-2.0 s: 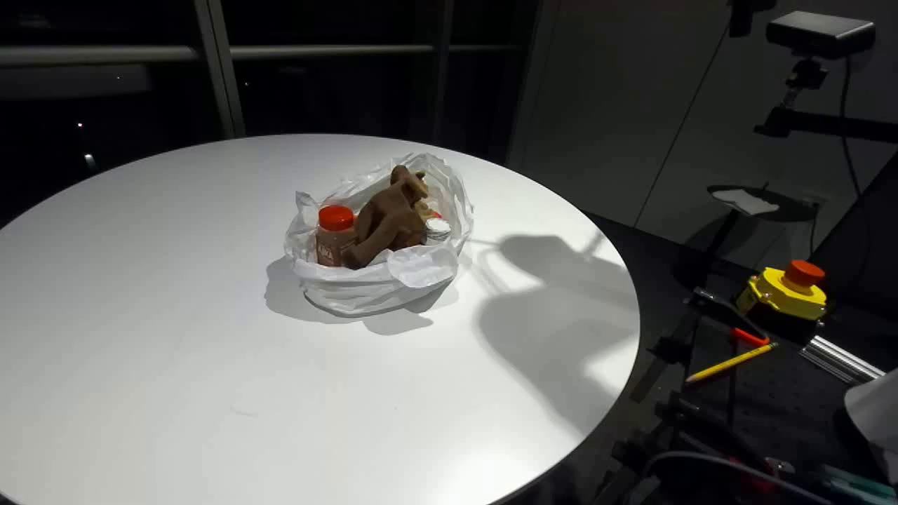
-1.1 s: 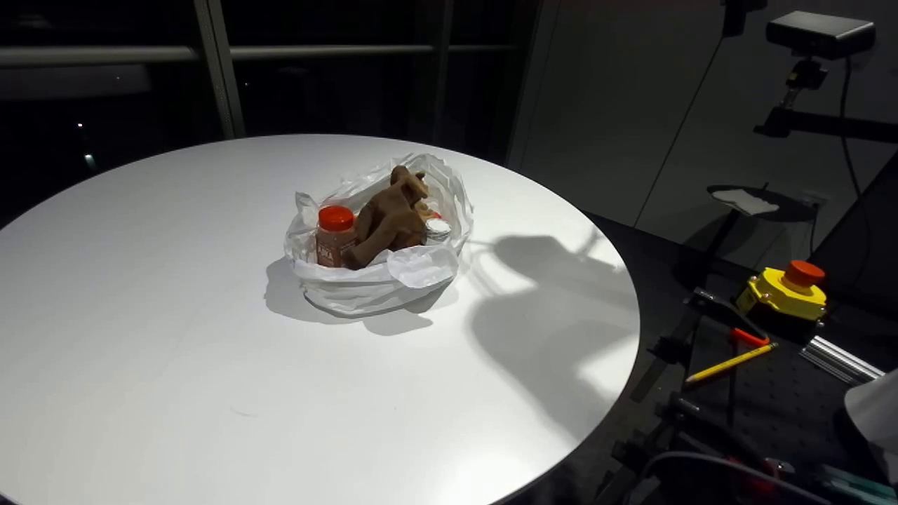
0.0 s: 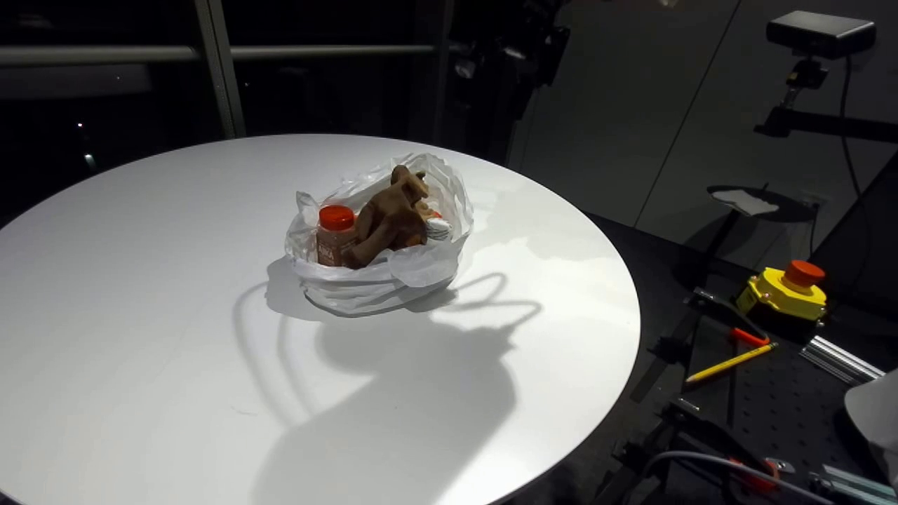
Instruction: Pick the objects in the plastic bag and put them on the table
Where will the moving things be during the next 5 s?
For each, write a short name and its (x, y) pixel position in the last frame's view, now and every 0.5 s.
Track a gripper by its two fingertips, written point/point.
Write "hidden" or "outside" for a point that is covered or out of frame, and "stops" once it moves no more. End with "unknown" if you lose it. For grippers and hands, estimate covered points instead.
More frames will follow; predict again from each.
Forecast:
brown plush moose: (391, 220) (391, 220) (391, 220) (388, 220) (385, 221) (404, 186) (507, 144) (549, 151) (528, 171) (512, 191) (508, 199)
gripper: (511, 118)/(464, 106) (457, 174)/(405, 168) (429, 191)/(379, 188) (412, 198)/(367, 196) (388, 200)/(370, 199) (395, 165)/(389, 164) (495, 111)/(490, 109) (558, 131)/(555, 129) (522, 155)/(519, 154) (524, 150)/(509, 144) (521, 118)/(494, 104)

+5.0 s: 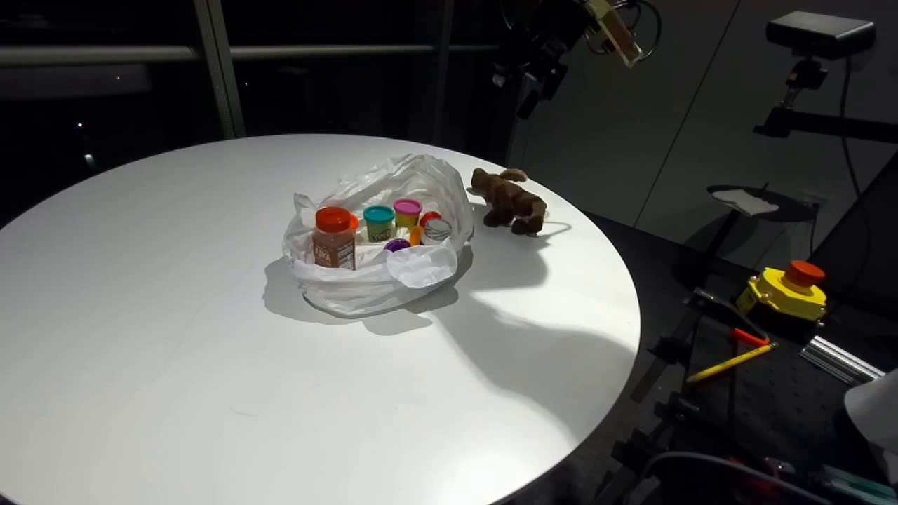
white pill bottle: (435, 240) (435, 240) (435, 240) (436, 240) (437, 241) (438, 241) (438, 240) (449, 222) (489, 192) (506, 214) (523, 236)
gripper: (521, 118)/(494, 104) (496, 139)/(461, 122) (470, 185)/(429, 183) (460, 215)/(423, 226) (460, 222)/(428, 234) (446, 227)/(426, 235) (446, 226)/(430, 234) (445, 197)/(428, 203) (522, 158)/(506, 163) (552, 182)/(538, 187) (537, 215)/(523, 223)

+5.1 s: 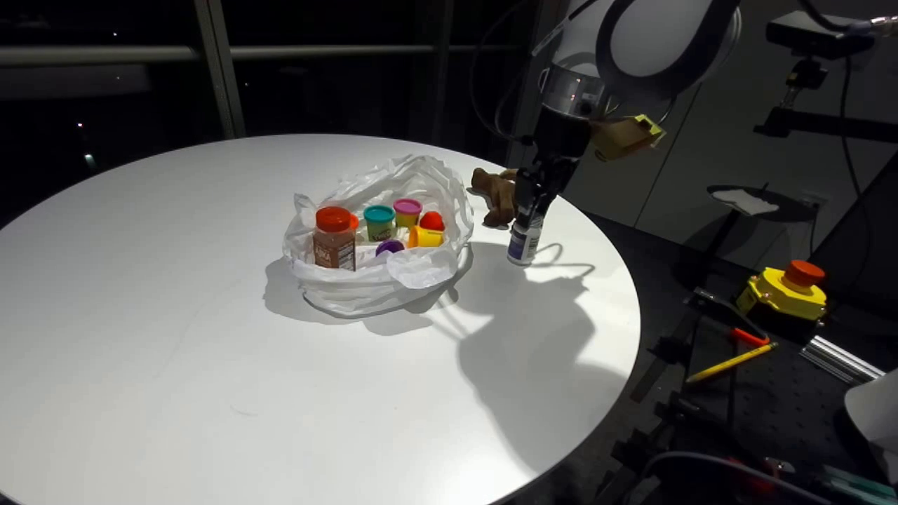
spice jar with red lid: (334, 243) (334, 243) (334, 243) (334, 243) (334, 243) (334, 243) (334, 243) (330, 236) (321, 221) (343, 172) (373, 210)
gripper: (536, 217)/(523, 225) (537, 190)/(509, 202) (511, 153)/(482, 165) (453, 163)/(424, 185) (404, 184)/(376, 212) (370, 201)/(339, 230) (356, 205)/(322, 232) (346, 219)/(323, 237) (332, 199)/(311, 212) (349, 138)/(326, 149) (396, 141)/(377, 158)

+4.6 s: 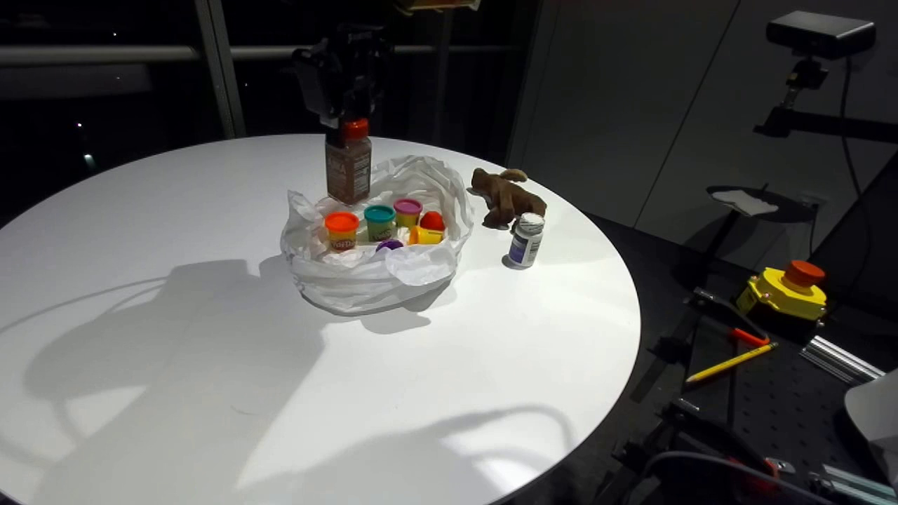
spice jar with red lid: (348, 161) (380, 222) (411, 283) (413, 329) (420, 342) stops
gripper: (359, 132)/(337, 143) (401, 152)/(383, 171) (420, 240)/(403, 266) (419, 288)/(401, 312) (426, 303)/(412, 330) (419, 280)/(396, 321) (407, 208)/(375, 247) (416, 195)/(386, 228) (416, 196)/(386, 230) (379, 199)/(351, 243) (361, 214)/(331, 255)

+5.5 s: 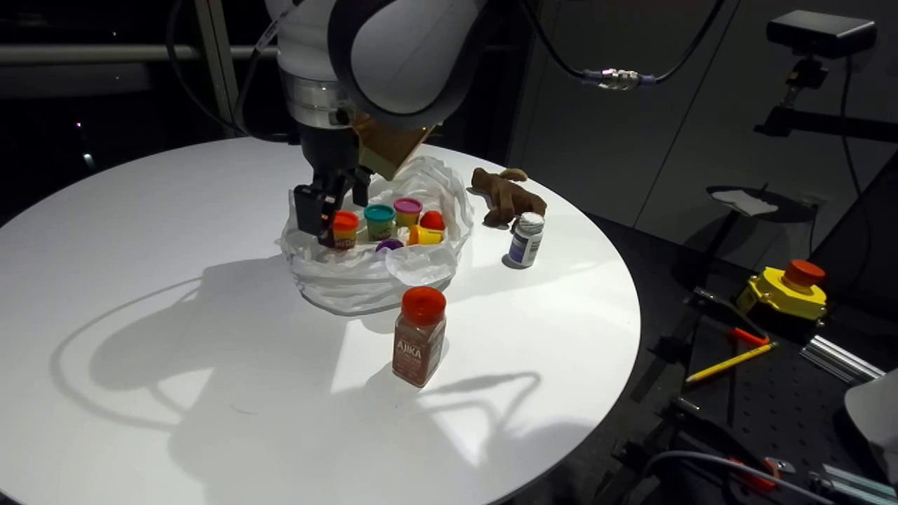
Play-Doh tub with orange lid: (341, 231) (341, 231) (340, 232) (339, 230) (352, 206) (416, 199) (452, 229) (467, 271) (478, 287) (488, 297) (491, 300)
gripper: (358, 205)/(328, 243) (353, 205)/(322, 240) (351, 213)/(326, 239) (348, 217)/(330, 235) (356, 187)/(335, 205) (419, 170)/(398, 190) (474, 198)/(461, 225) (463, 248)/(461, 275) (483, 277)/(486, 305) (488, 254)/(492, 302) (445, 199)/(425, 235)

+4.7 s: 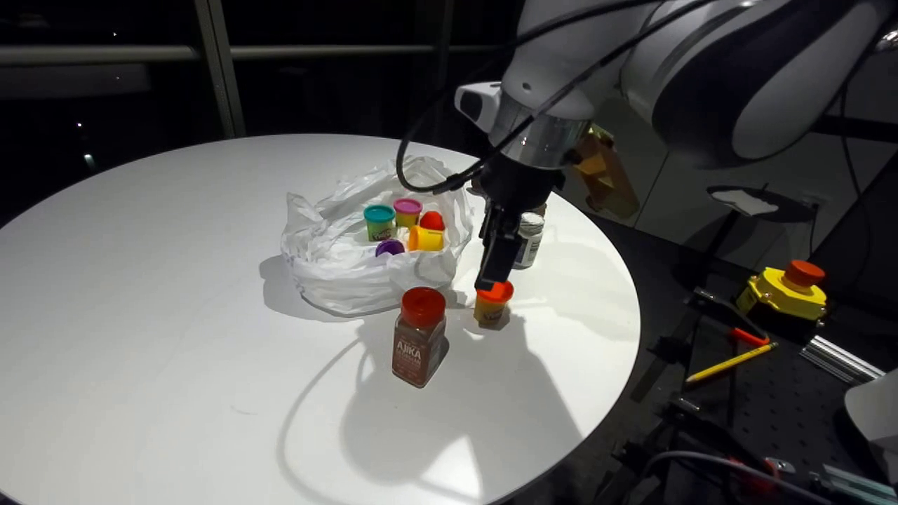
Play-Doh tub with teal lid: (379, 224) (379, 224) (379, 224) (379, 224) (379, 224) (379, 224) (379, 224) (379, 224) (382, 219) (405, 182) (443, 177)
gripper: (483, 240)/(482, 287) (418, 170)/(391, 201) (382, 163)/(355, 192) (379, 190)/(358, 221) (377, 204)/(356, 236) (370, 200)/(348, 233) (375, 189)/(354, 222) (380, 203)/(363, 230) (378, 210)/(366, 227) (395, 164)/(382, 179) (439, 153)/(427, 169)

